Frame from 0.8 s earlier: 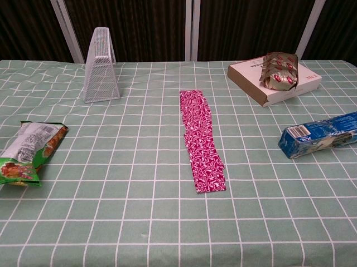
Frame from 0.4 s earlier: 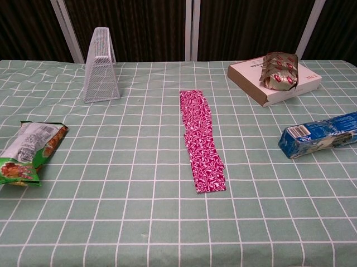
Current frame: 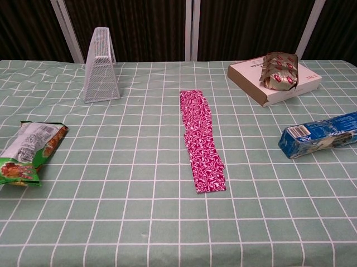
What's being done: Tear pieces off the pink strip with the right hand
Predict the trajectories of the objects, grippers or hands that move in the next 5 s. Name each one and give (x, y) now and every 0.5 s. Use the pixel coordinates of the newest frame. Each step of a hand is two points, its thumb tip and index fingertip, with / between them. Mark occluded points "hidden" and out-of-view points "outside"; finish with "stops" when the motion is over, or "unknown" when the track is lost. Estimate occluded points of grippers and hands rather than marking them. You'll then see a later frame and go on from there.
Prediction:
pink patterned card: (209, 174) (209, 174) (209, 174) (209, 174) (209, 174) (210, 173) (210, 173) (225, 170) (247, 167) (263, 166) (263, 166)
right robot hand: outside outside (350, 192)/(276, 140) (308, 196)/(242, 152) (273, 204)/(218, 166) (269, 206)/(218, 169) (267, 207)/(217, 171) (282, 207)/(232, 170) (304, 202)/(250, 165) (309, 195)/(252, 159) (272, 194)/(224, 159)

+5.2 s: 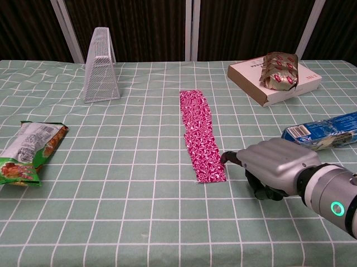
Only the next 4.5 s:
pink patterned card: (209, 165) (203, 166) (200, 167) (196, 173) (192, 175) (189, 176) (179, 180) (163, 184) (149, 184) (147, 184)
right robot hand: (267, 194)/(222, 161) (256, 197)/(213, 165) (250, 200)/(207, 168) (245, 207)/(201, 175) (238, 207)/(194, 173) (233, 205)/(192, 172) (221, 209)/(182, 177) (204, 215)/(166, 181) (197, 200)/(159, 166) (207, 177)/(166, 144)

